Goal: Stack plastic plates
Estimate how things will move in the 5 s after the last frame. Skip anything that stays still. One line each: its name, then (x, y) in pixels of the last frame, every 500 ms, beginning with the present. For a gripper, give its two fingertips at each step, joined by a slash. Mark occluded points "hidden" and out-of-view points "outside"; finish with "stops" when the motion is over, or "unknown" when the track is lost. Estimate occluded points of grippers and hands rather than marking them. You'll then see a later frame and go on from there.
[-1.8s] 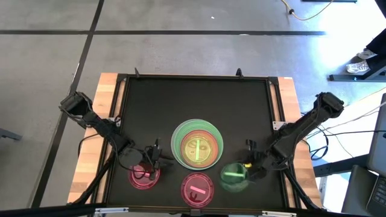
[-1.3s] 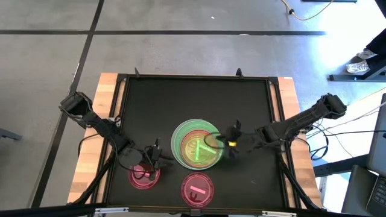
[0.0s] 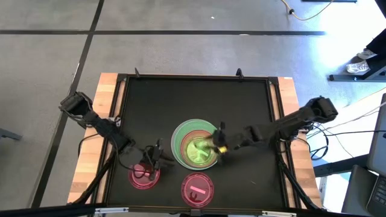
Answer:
small translucent pink plate: (144, 173) (144, 173) (144, 173) (144, 173) (144, 173) (143, 173) (146, 173) (159, 171) (178, 160) (196, 151) (199, 150)
left gripper: (174, 160)/(172, 166) (180, 152)/(178, 159) (163, 159)/(157, 162) (146, 162)/(139, 167) (144, 161)/(140, 167) (143, 161)/(141, 166) (144, 163)/(143, 165) (155, 159)/(154, 161) (174, 147)/(172, 149) (189, 138)/(188, 140) (189, 146)/(189, 150)
right gripper: (204, 138)/(204, 147) (212, 159)/(217, 168) (213, 157)/(218, 168) (212, 158)/(218, 168) (212, 157)/(217, 167) (212, 157)/(217, 167) (212, 157)/(217, 167) (212, 157)/(217, 167) (212, 157)/(217, 167) (212, 158)/(217, 168) (211, 170)/(216, 181)

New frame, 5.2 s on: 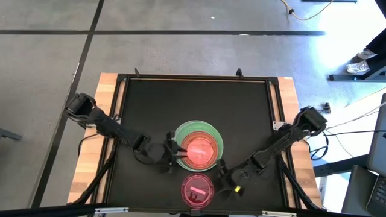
small translucent green plate: (200, 152) (200, 151) (200, 151) (200, 149) (200, 143) (199, 139) stops
small translucent pink plate: (200, 151) (200, 151) (200, 151) (200, 148) (200, 142) (200, 138) stops
small translucent pink plate: (197, 190) (197, 190) (199, 189) (198, 185) (201, 172) (202, 159) (202, 146) (201, 138) (200, 136) stops
large green plate: (198, 146) (199, 146) (199, 146) (198, 143) (198, 138) (197, 135) stops
large pale gray-green plate: (197, 146) (197, 146) (197, 146) (197, 143) (197, 139) stops
medium translucent pink plate: (199, 150) (199, 150) (200, 150) (200, 148) (199, 142) (199, 138) stops
translucent yellow plate: (199, 151) (199, 151) (200, 151) (200, 148) (200, 143) (199, 139) stops
left gripper: (188, 151)/(188, 156) (188, 150)/(188, 156) (188, 153)/(188, 158) (188, 159)/(186, 163) (183, 158)/(182, 164) (182, 158)/(182, 164) (182, 158)/(182, 165) (182, 157)/(182, 164) (183, 155)/(182, 161) (179, 137)/(178, 143) (162, 113)/(163, 118)
right gripper: (210, 177)/(215, 189) (207, 181)/(212, 192) (209, 187)/(210, 190) (206, 181)/(208, 184) (211, 180)/(212, 182) (212, 169)/(213, 171) (210, 157)/(211, 159) (206, 148)/(207, 152) (205, 142)/(206, 151) (221, 135)/(221, 144) (237, 126)/(238, 132)

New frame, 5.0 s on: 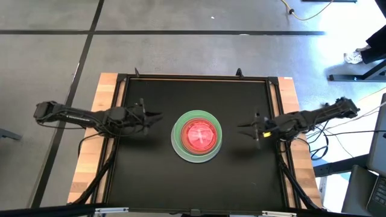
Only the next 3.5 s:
left gripper: (162, 113)/(163, 118) (157, 114)/(158, 119) (154, 115)/(154, 119) stops
right gripper: (237, 126)/(238, 132) (243, 124)/(243, 127) (245, 127)/(245, 129) stops

